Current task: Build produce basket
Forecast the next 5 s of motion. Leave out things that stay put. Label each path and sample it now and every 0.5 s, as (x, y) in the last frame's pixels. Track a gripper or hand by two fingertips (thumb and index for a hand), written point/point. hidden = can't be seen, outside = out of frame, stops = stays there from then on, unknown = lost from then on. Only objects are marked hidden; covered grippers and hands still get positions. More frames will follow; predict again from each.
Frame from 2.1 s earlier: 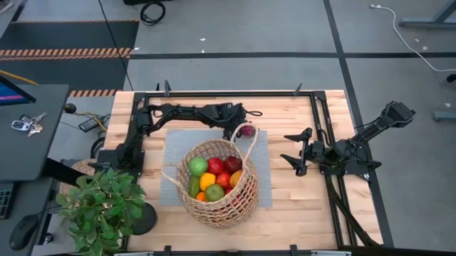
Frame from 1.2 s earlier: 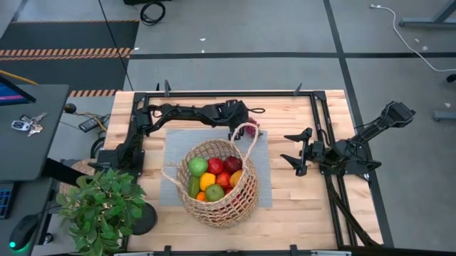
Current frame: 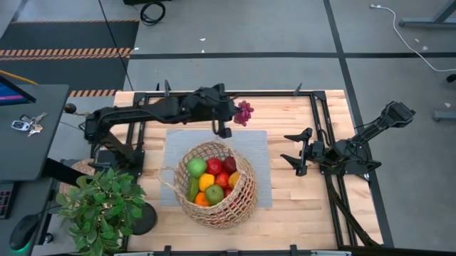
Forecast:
purple grape bunch: (243, 113) (236, 129) (228, 144) (221, 156) (213, 161) (212, 161) (214, 161) (215, 161) (212, 162) (204, 173) (200, 183)
robot's left gripper: (240, 110)/(240, 111) (230, 111)/(230, 112) (218, 134)/(218, 135) (213, 151)/(212, 152) (205, 156)/(205, 157) (205, 156)/(205, 157) (208, 150)/(208, 150) (209, 150)/(208, 150) (206, 151)/(204, 152) (203, 166)/(201, 170) (210, 165)/(206, 173)

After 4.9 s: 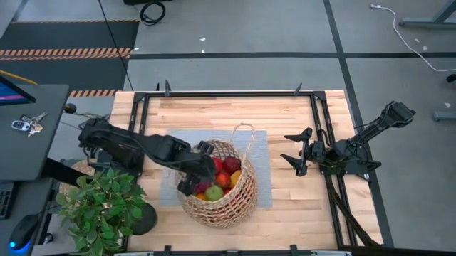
purple grape bunch: (200, 183) (200, 183) (199, 183) (199, 183) (199, 183) (199, 184) (196, 174) (196, 161) (197, 152) (196, 150) (195, 149)
woven basket with handles: (217, 182) (217, 182) (217, 182) (217, 182) (217, 182) (218, 181) (216, 177) (214, 170) (212, 165) (211, 162) (209, 160)
robot's left gripper: (209, 168)/(205, 174) (208, 155)/(203, 169) (194, 141)/(192, 153) (195, 136)/(196, 143) (198, 153)/(197, 155) (192, 161)/(192, 162) (191, 140)/(191, 141) (196, 117)/(196, 117) (196, 99)/(196, 99) (197, 108)/(195, 113) (208, 100)/(208, 102)

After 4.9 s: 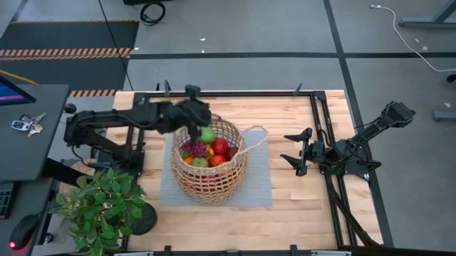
robot's left gripper: (207, 104)/(207, 106) (193, 94)/(193, 94) (168, 102)/(168, 102) (158, 115)/(158, 115) (161, 125)/(161, 126) (170, 136)/(170, 137) (173, 138)/(173, 138) (176, 140)/(176, 141) (176, 146)/(176, 147) stops

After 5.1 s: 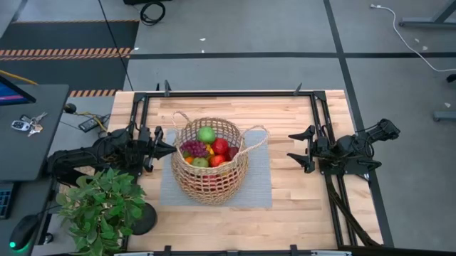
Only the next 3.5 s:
human hand: outside outside outside outside outside (1, 228)/(13, 215) (8, 232)/(24, 216) (9, 232)/(25, 216)

